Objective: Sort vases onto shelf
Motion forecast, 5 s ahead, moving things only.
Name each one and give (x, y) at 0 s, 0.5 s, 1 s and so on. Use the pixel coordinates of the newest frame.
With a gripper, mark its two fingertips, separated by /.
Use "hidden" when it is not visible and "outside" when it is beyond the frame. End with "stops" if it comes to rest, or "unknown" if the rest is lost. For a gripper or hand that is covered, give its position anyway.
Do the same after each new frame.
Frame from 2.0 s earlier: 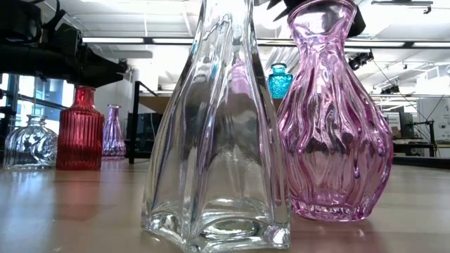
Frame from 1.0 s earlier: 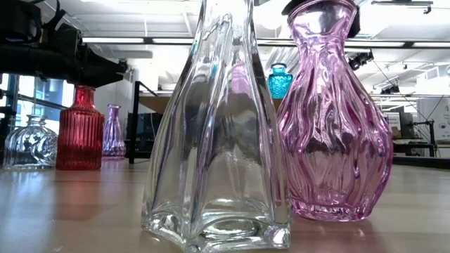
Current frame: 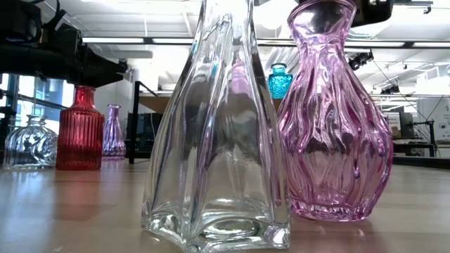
pink wavy glass vase: (333, 116) (334, 116) (336, 116) (311, 84) (286, 53) (272, 54) (261, 63) (253, 67) (246, 70) (244, 71) (243, 72)
robot's right gripper: (308, 14)/(314, 28) (324, 18)/(331, 33) (322, 43)/(330, 56) (333, 48)/(334, 49) (290, 16)/(290, 16) (280, 20)/(280, 21) (270, 42)/(270, 42) (257, 50)/(257, 50) (254, 47)/(254, 47) (256, 54)/(256, 54) (256, 60)/(256, 60)

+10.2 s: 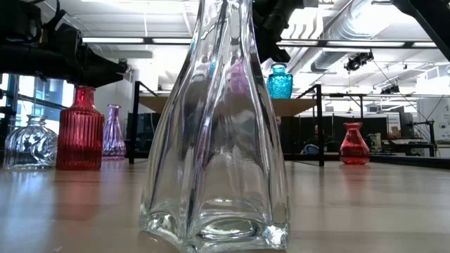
robot's left gripper: (125, 77)/(125, 70) (125, 77)/(125, 70) (125, 77)/(125, 70) (125, 77)/(125, 70) (125, 77)/(125, 70) (125, 77)/(125, 70) (125, 68)/(125, 59) (119, 22)/(115, 7) outside outside outside
robot's right gripper: (251, 65)/(253, 68) (252, 59)/(254, 62) (265, 15)/(266, 18) outside/(297, 4) (336, 21)/(334, 26) (349, 40)/(346, 45) (347, 45)/(345, 51) (340, 54)/(340, 58) (338, 56)/(339, 61) (338, 57)/(339, 61) (340, 63)/(341, 67)

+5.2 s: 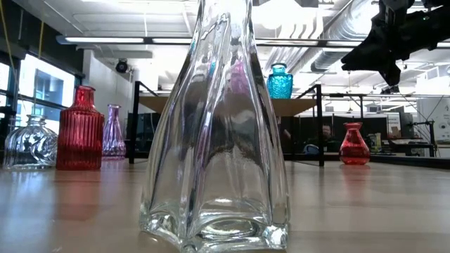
red ribbed glass bottle: (80, 131) (80, 131) (80, 131) (80, 131) (80, 131) (80, 131) (80, 131) (82, 131) (84, 131) (98, 122) (141, 64)
robot's left gripper: outside outside outside outside (106, 23)/(102, 6) (83, 59)/(74, 47) (84, 77)/(76, 66) (89, 97)/(80, 91) (89, 98)/(88, 97) (99, 85)/(99, 85) (134, 31)/(134, 31)
robot's right gripper: (340, 63)/(341, 68) (340, 63)/(341, 68) (340, 64)/(341, 68) (342, 67)/(342, 71) (342, 67)/(343, 71) (342, 67)/(343, 71) (344, 72)/(345, 76) stops

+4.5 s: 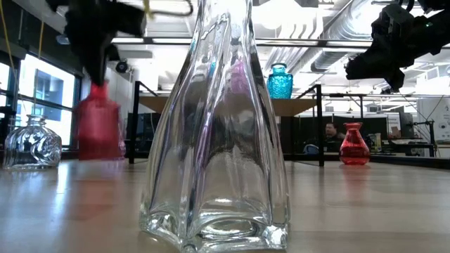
red ribbed glass bottle: (98, 122) (141, 64) (160, 48) (170, 51) (174, 65) (173, 71) (172, 76) (170, 80) stops
robot's left gripper: (99, 85)/(99, 85) (134, 31)/(134, 31) (156, 16)/(156, 16) (168, 27)/(168, 27) (173, 42)/(173, 41) (170, 57)/(170, 57) (168, 61)/(168, 60) (169, 60)/(169, 60) (171, 64)/(172, 64) stops

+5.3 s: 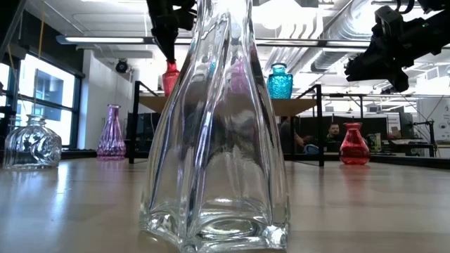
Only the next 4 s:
robot's left gripper: (172, 64)/(172, 64) (175, 64)/(175, 63) (174, 64)/(174, 64) (173, 64)/(174, 64) (175, 64)/(175, 63) (173, 60)/(174, 59) (156, 45)/(156, 43) (159, 14)/(158, 10) outside

